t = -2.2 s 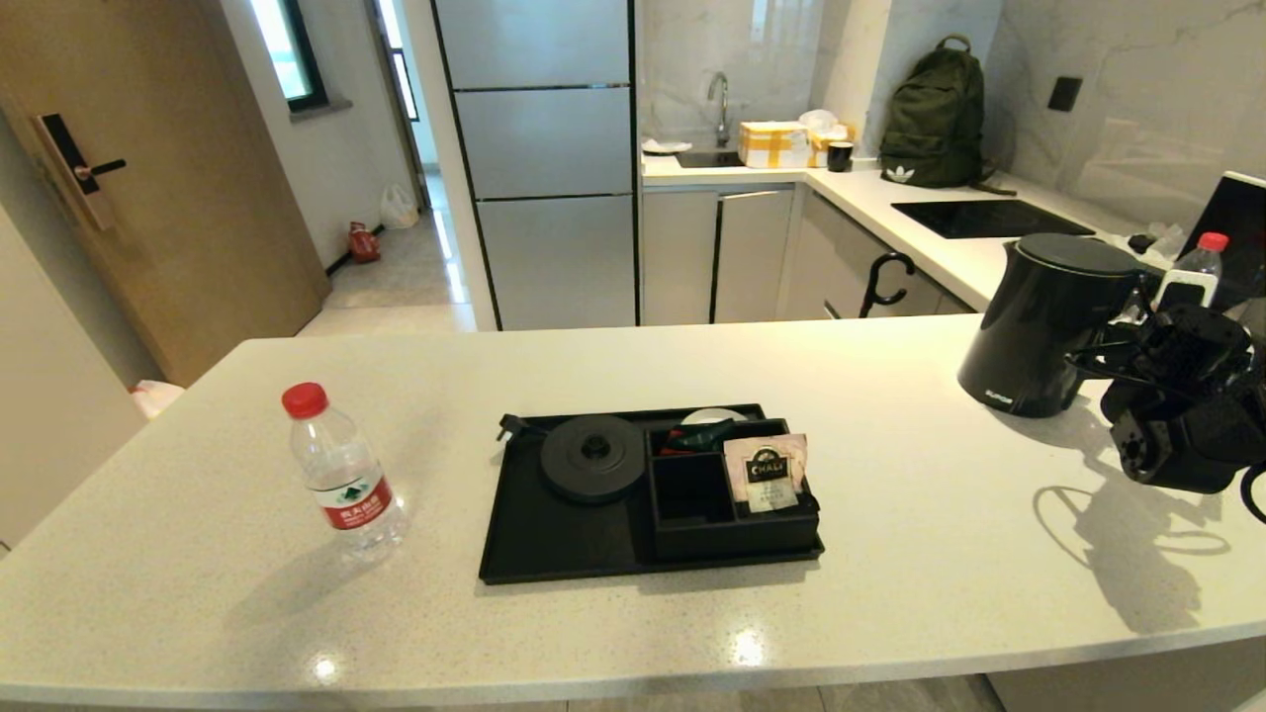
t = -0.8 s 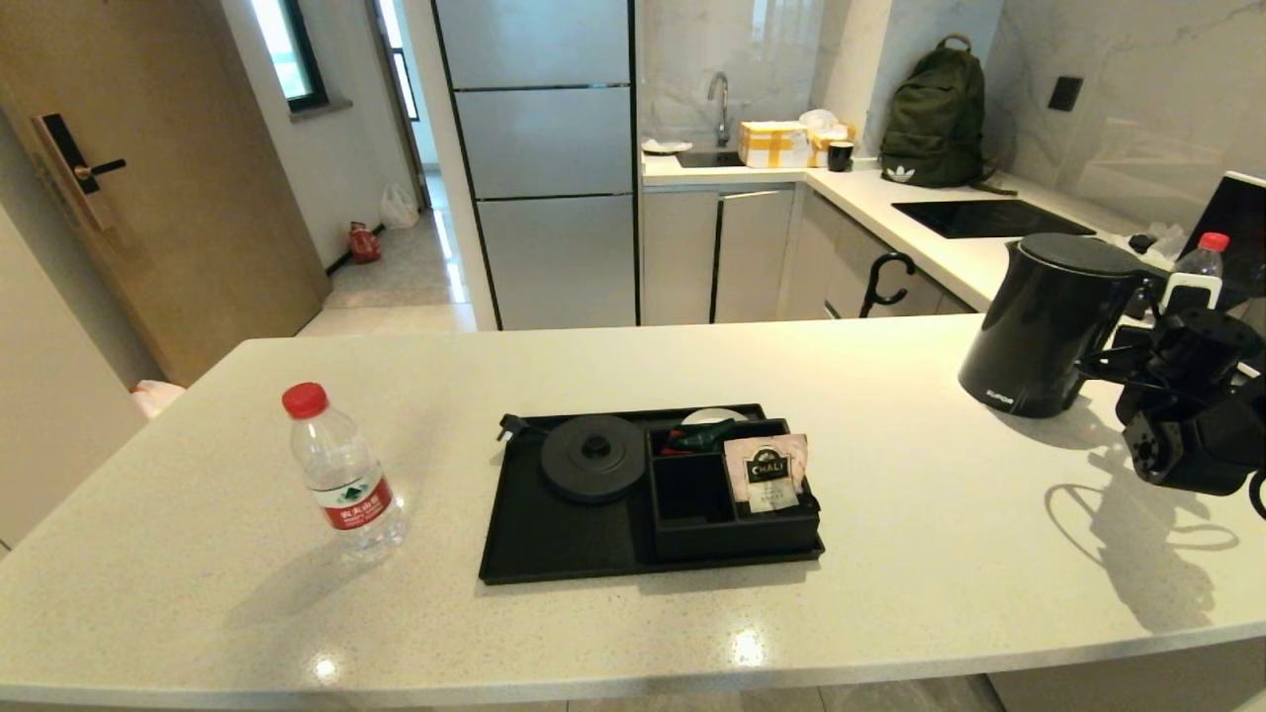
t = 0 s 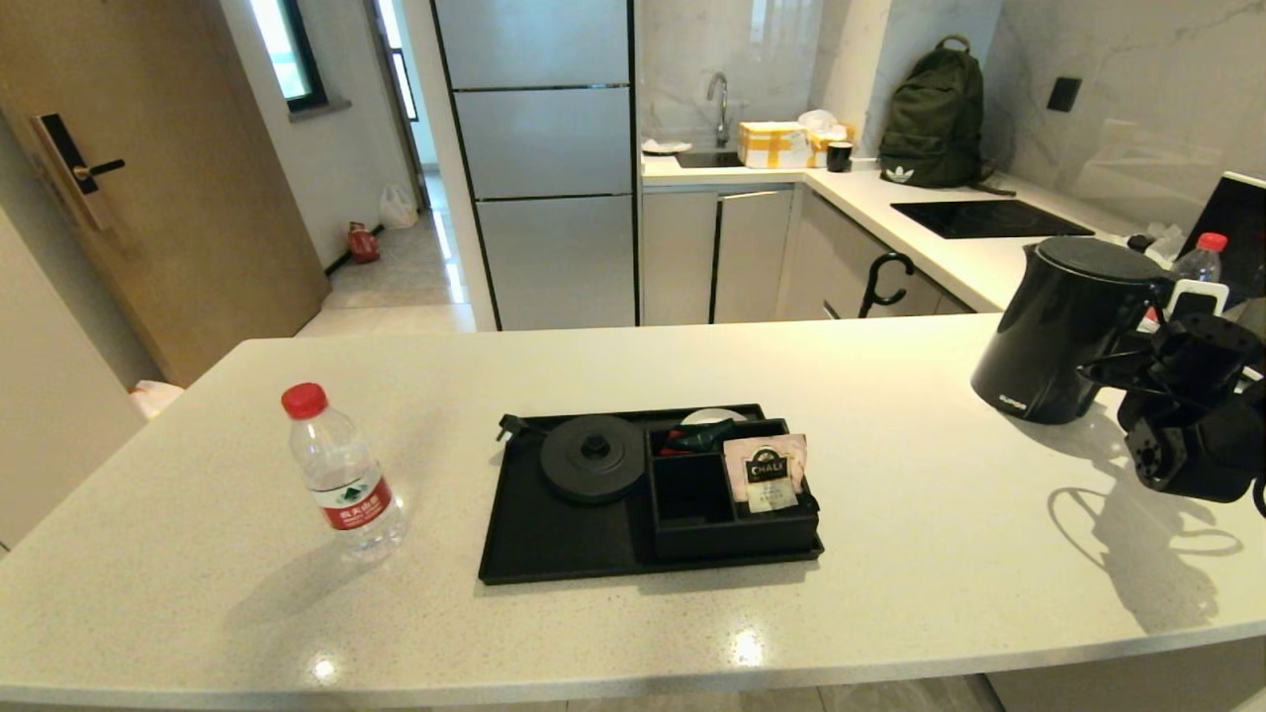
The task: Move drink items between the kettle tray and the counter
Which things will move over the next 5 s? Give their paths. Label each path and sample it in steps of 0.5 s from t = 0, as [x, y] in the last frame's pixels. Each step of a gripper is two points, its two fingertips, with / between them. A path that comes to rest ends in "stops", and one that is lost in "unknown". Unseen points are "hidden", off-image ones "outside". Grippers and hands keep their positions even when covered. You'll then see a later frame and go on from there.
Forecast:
black electric kettle: [1064, 328] [1073, 330] [1067, 332] [1069, 334] [1076, 338] [1065, 334] [1040, 326] [984, 320] [931, 306] [895, 282] [856, 264]
robot's right gripper: [1175, 330]/[1194, 333] [1165, 353]/[1184, 357] [1170, 330]/[1190, 333] [1183, 319]/[1203, 323] [1194, 308]/[1215, 311] [1185, 301]/[1206, 305] [1162, 289]/[1184, 292] [1086, 286]/[1106, 289] [1042, 268]/[1062, 271] [1010, 242]/[1031, 246] [976, 216]/[998, 220]

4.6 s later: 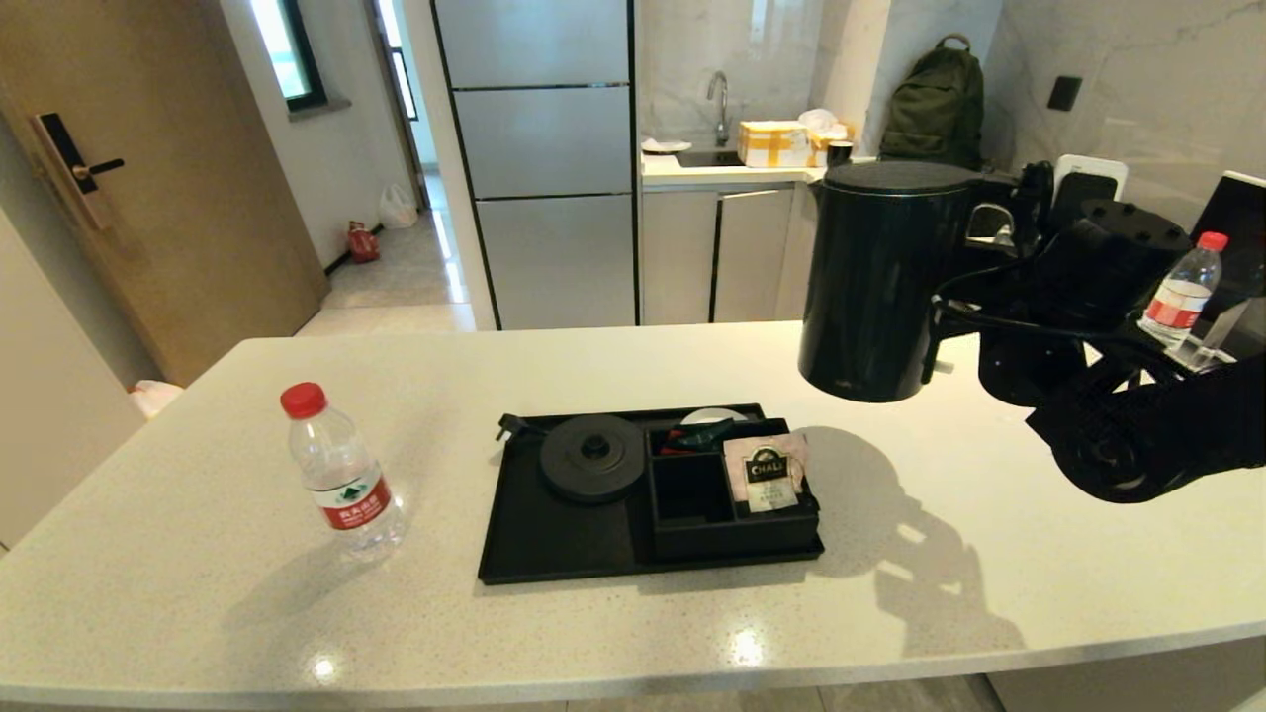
black electric kettle: [888, 277] [847, 260] [772, 266] [695, 273] [639, 292] [602, 319] [565, 346] [557, 363] [565, 367] stops
robot's right gripper: [1004, 236]/[1026, 239] [964, 215]/[986, 219] [896, 196]/[919, 200] [809, 210]/[832, 212] [735, 227]/[757, 228] [676, 258]/[696, 259] [662, 274]/[682, 274] [651, 292]/[669, 292] [656, 302]/[674, 302] stops

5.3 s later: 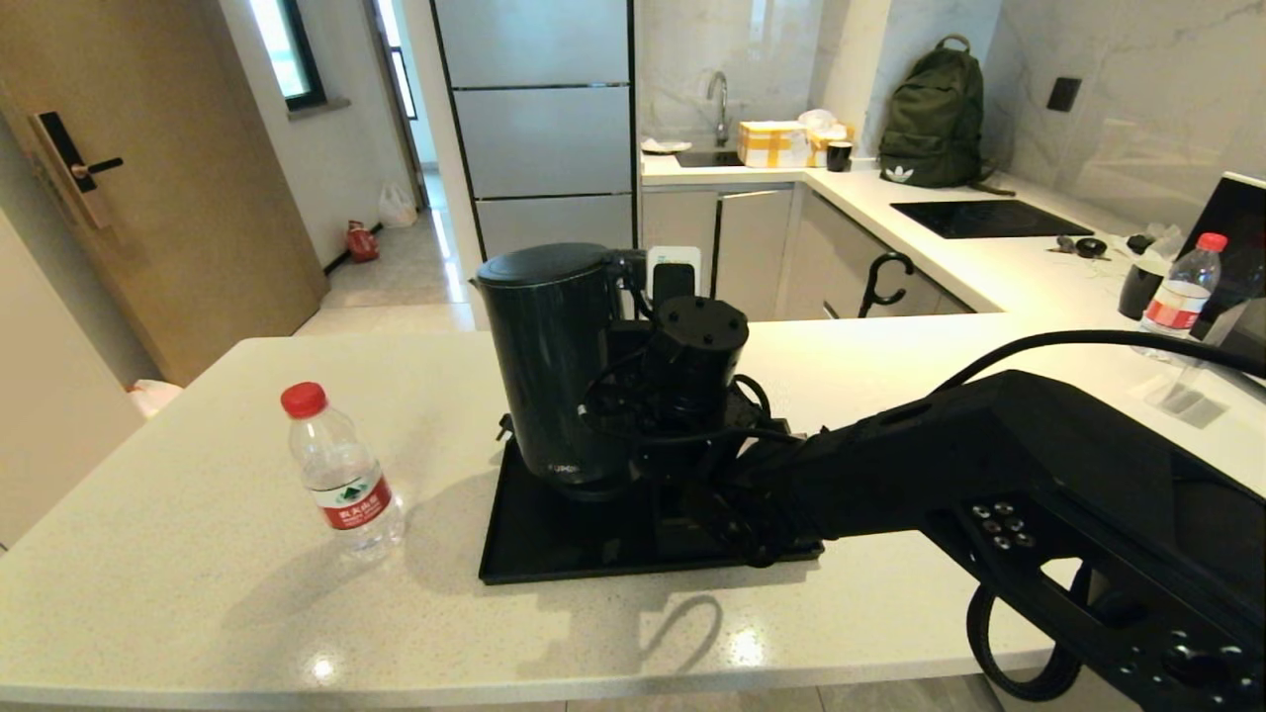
robot's right gripper: [655, 296]/[673, 296] [639, 295]/[657, 295] [630, 306]/[647, 306] [659, 310]/[676, 311] [667, 315]/[683, 315] [671, 336]/[688, 337] [674, 327]/[690, 328] [675, 329]/[692, 329] [675, 340]/[691, 340] [655, 341]/[713, 341] [637, 354]/[718, 354]

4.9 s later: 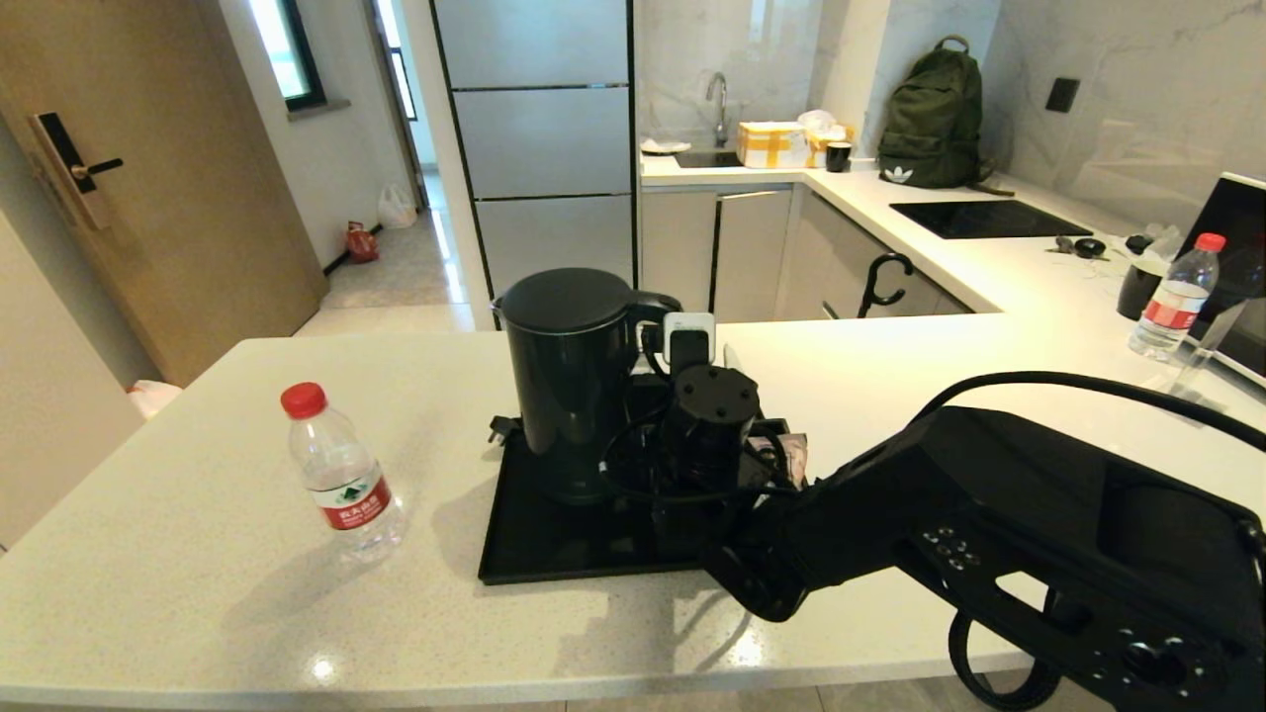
robot's right gripper: [643, 351]/[718, 349] [637, 357]/[725, 356] [642, 372]/[733, 369] [630, 379]/[725, 377] [625, 382]/[723, 380] [642, 385]/[756, 382] [711, 353]/[854, 349] [1036, 256]/[1091, 262] outside outside outside

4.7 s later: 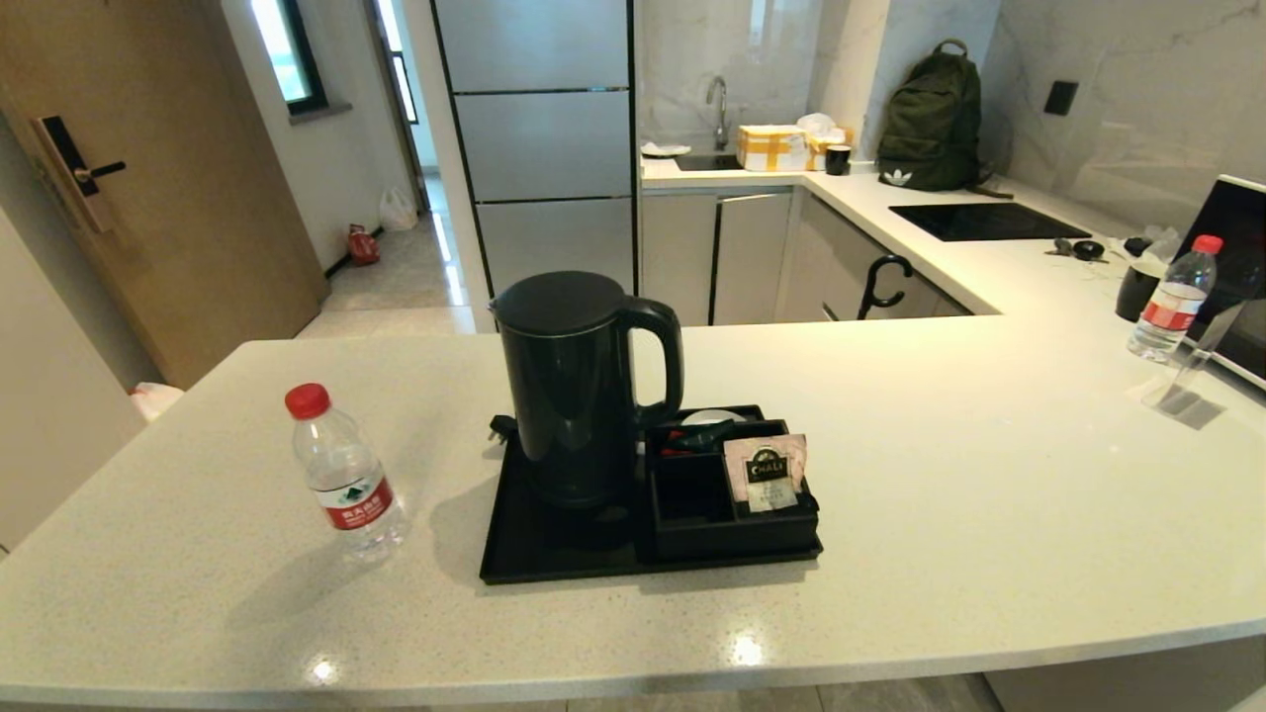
robot's left gripper: outside outside outside outside outside [48, 616]/[55, 617] [235, 549]/[287, 553] [281, 504]/[361, 514] [293, 477]/[385, 488] [304, 462]/[398, 472] [327, 459]/[376, 464]

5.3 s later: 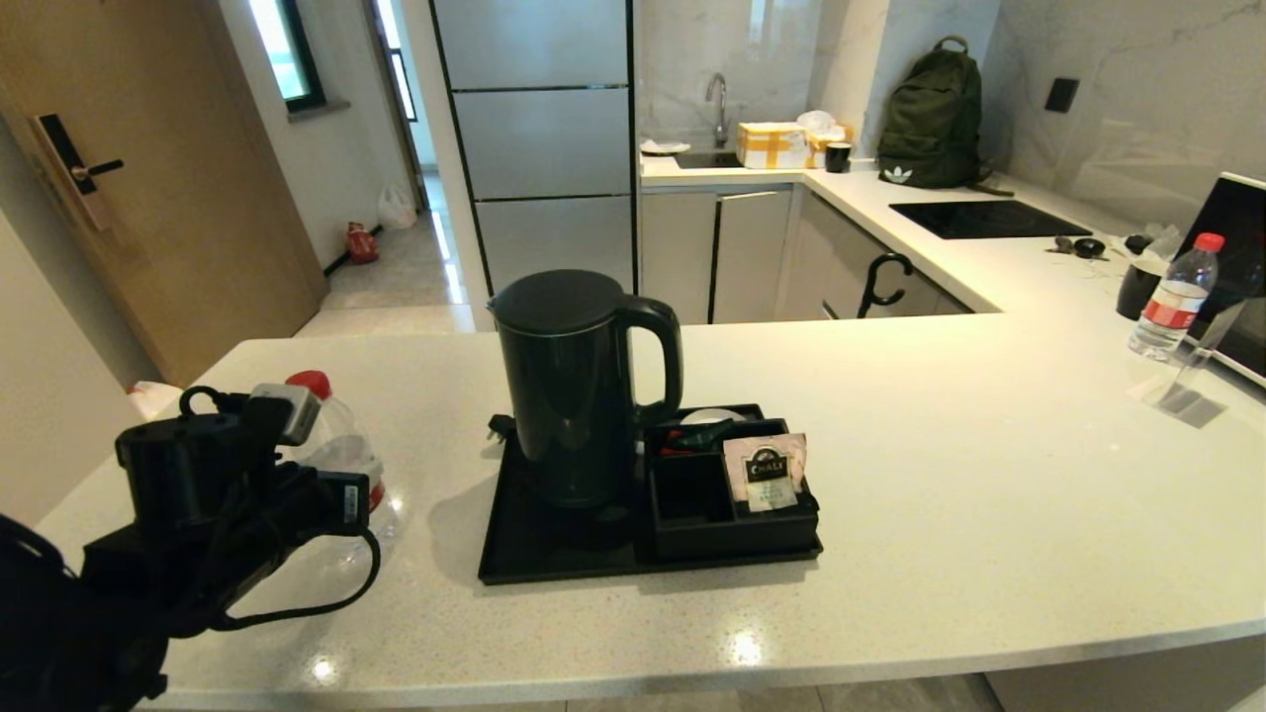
clear water bottle with red cap: [344, 469] [456, 474] [508, 461] [518, 464] [523, 470] [528, 476] stops
robot's left gripper: [329, 458]/[377, 463] [444, 457]/[496, 470] [490, 440]/[539, 455] [516, 447]/[561, 459] [520, 459]/[564, 471] [517, 462]/[561, 474] [502, 443]/[547, 454] [500, 462]/[546, 474] [507, 464]/[552, 476] [495, 463]/[564, 482] [478, 465]/[563, 490]

